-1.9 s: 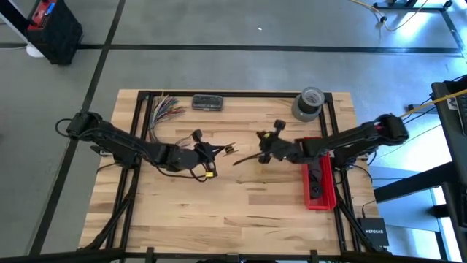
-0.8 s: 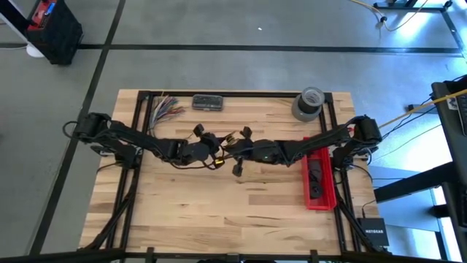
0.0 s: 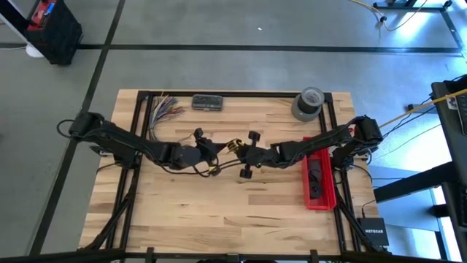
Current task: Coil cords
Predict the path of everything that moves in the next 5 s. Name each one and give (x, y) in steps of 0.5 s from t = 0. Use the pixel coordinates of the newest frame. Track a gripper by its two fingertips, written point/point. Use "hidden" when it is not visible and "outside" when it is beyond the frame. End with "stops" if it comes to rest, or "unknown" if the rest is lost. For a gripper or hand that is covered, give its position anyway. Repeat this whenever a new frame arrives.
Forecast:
small coiled wire bundle: (233, 145) (228, 149) (228, 149) (228, 150) (229, 149) (229, 147) (228, 142) (226, 135) (229, 135) (229, 141) (230, 147)
robot's left gripper: (226, 146)/(226, 146) (223, 148)/(223, 148) (223, 147)/(223, 147) (223, 147)/(223, 147) (223, 148)/(223, 148) (222, 150)/(222, 150) (222, 138)/(222, 138) (221, 135)/(221, 135) (224, 131)/(224, 131) (229, 142)/(229, 142) (225, 147)/(225, 147)
robot's right gripper: (236, 151)/(236, 151) (245, 155)/(246, 150) (244, 161)/(245, 154) (235, 161)/(235, 154) (248, 146)/(248, 146) (259, 131)/(259, 130) (247, 142)/(247, 142) (235, 139)/(236, 139) (228, 152)/(228, 152) (233, 154)/(233, 154) (240, 146)/(241, 144)

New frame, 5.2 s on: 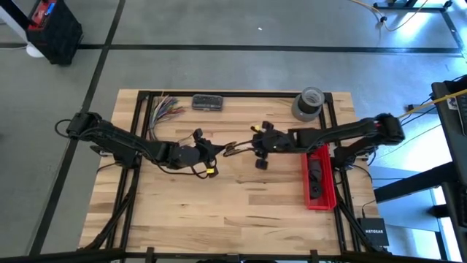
small coiled wire bundle: (230, 149) (230, 149) (230, 149) (229, 148) (225, 148) (219, 148) (220, 148) (220, 148) (220, 148) (210, 143) (198, 137)
robot's left gripper: (225, 148)/(225, 148) (225, 147)/(225, 147) (224, 147)/(224, 147) (224, 148)/(224, 148) (217, 145)/(217, 145) (213, 146)/(213, 146) (213, 146)/(213, 146) (213, 146)/(213, 146) (213, 146)/(213, 146) (203, 142)/(203, 142) (193, 136)/(193, 136)
robot's right gripper: (248, 149)/(250, 143) (250, 160)/(250, 152) (244, 154)/(244, 147) (256, 134)/(256, 133) (273, 116)/(274, 116) (248, 149)/(249, 143) (226, 158)/(226, 152) (222, 149)/(222, 144) (227, 135)/(227, 134) (256, 135)/(256, 135) (295, 125)/(296, 125)

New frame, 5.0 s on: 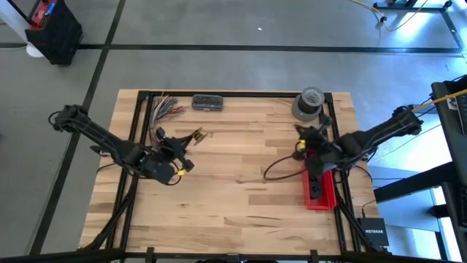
small coiled wire bundle: (198, 137) (180, 130) (172, 129) (170, 135) (186, 143) (198, 148) (196, 147) (193, 147) (172, 132) (159, 137) (158, 137)
robot's left gripper: (193, 136)/(193, 136) (174, 131)/(174, 131) (166, 131)/(166, 131) (159, 134)/(159, 134) (187, 145)/(187, 145) (193, 147)/(193, 147) (192, 147)/(192, 147) (189, 146)/(189, 146) (167, 133)/(167, 133) (155, 138)/(155, 138) (154, 139)/(154, 139)
robot's right gripper: (295, 125)/(296, 125) (312, 113)/(312, 113) (319, 109)/(320, 109) (316, 117)/(321, 113) (264, 151)/(267, 142) (224, 156)/(225, 147) (214, 146)/(215, 140) (236, 150)/(236, 150) (282, 141)/(282, 141) (290, 131)/(291, 131) (304, 114)/(304, 114)

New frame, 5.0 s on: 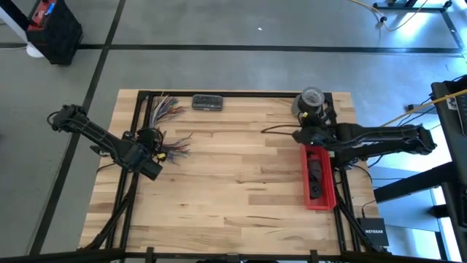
small coiled wire bundle: (158, 137) (180, 146) (197, 143) (208, 131) (212, 132) (211, 136) (209, 141) (206, 145) stops
robot's left gripper: (154, 139)/(154, 139) (175, 146)/(175, 146) (197, 146)/(197, 146) (202, 131)/(202, 131) (207, 133)/(207, 133) (207, 132)/(207, 132) (203, 142)/(203, 142) (198, 146)/(198, 146) (198, 143)/(198, 143) stops
robot's right gripper: (304, 114)/(304, 114) (287, 134)/(292, 128) (254, 153)/(255, 144) (217, 157)/(219, 148) (201, 149)/(204, 141) (200, 144)/(201, 141) (209, 138)/(209, 137) (217, 133)/(217, 133) (213, 141)/(213, 140) (207, 150)/(208, 147) (223, 149)/(224, 146)

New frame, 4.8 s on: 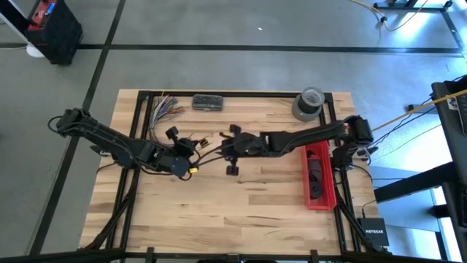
small coiled wire bundle: (204, 143) (204, 143) (204, 143) (204, 144) (204, 144) (211, 139) (218, 134) (221, 135) (222, 140) stops
robot's left gripper: (198, 142)/(198, 142) (198, 142)/(198, 142) (198, 142)/(198, 142) (198, 144)/(198, 144) (198, 144)/(198, 144) (208, 139)/(208, 139) (215, 134)/(215, 134) (216, 136)/(216, 136) (215, 137)/(215, 137) (215, 143)/(215, 143) (216, 139)/(216, 139)
robot's right gripper: (216, 151)/(216, 148) (213, 158)/(214, 151) (205, 156)/(205, 149) (211, 152)/(211, 151) (239, 129)/(239, 129) (227, 135)/(227, 135) (214, 146)/(214, 146) (223, 152)/(223, 152) (218, 155)/(218, 155) (224, 149)/(224, 149) (212, 158)/(212, 158)

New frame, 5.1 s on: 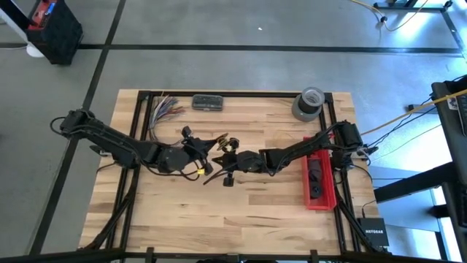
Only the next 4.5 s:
robot's left gripper: (217, 141)/(217, 141) (213, 143)/(213, 143) (213, 144)/(213, 144) (212, 144)/(212, 144) (213, 145)/(213, 145) (214, 145)/(214, 145) (219, 138)/(219, 138) (226, 140)/(226, 140) (222, 144)/(222, 144) (221, 150)/(221, 150)
robot's right gripper: (212, 159)/(212, 159) (240, 164)/(240, 160) (231, 161)/(232, 154) (225, 154)/(226, 148) (235, 143)/(235, 142) (239, 137)/(239, 137) (230, 147)/(230, 147) (220, 151)/(220, 151) (230, 150)/(230, 150) (234, 148)/(235, 145)

